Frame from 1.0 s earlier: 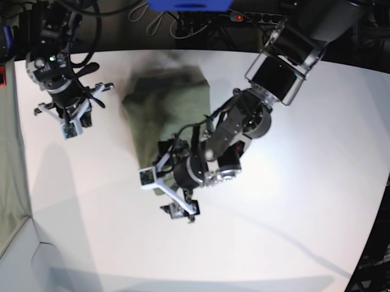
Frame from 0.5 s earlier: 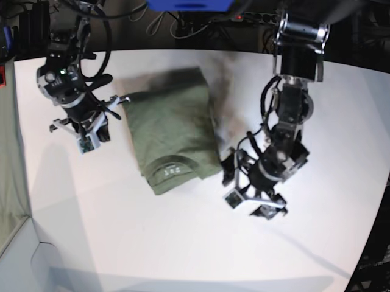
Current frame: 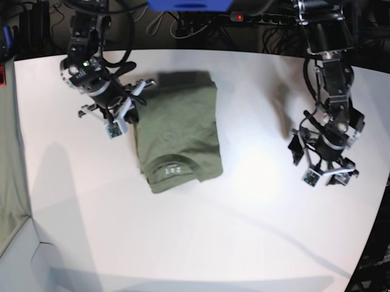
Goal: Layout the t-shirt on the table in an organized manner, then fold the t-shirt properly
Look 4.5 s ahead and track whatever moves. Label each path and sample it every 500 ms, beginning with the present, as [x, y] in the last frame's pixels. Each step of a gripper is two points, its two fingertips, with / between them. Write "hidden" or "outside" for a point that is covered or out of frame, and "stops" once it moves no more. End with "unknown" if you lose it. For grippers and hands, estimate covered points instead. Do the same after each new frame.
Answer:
robot's left gripper: [323, 182]/[297, 165] [333, 175]/[307, 158] [335, 152]/[309, 136] [349, 135]/[322, 120] [351, 117]/[324, 103] [352, 92]/[321, 81] [307, 34]/[307, 34] [265, 17]/[265, 17] [265, 23]/[265, 23] [253, 20]/[253, 20]
robot's right gripper: [137, 120]/[137, 121] [120, 108]/[119, 108] [157, 115]/[156, 115] [170, 100]/[169, 100] [155, 110]/[154, 111] [129, 79]/[128, 79] [83, 46]/[82, 46] [120, 10]/[119, 10] outside [125, 2]/[125, 2]

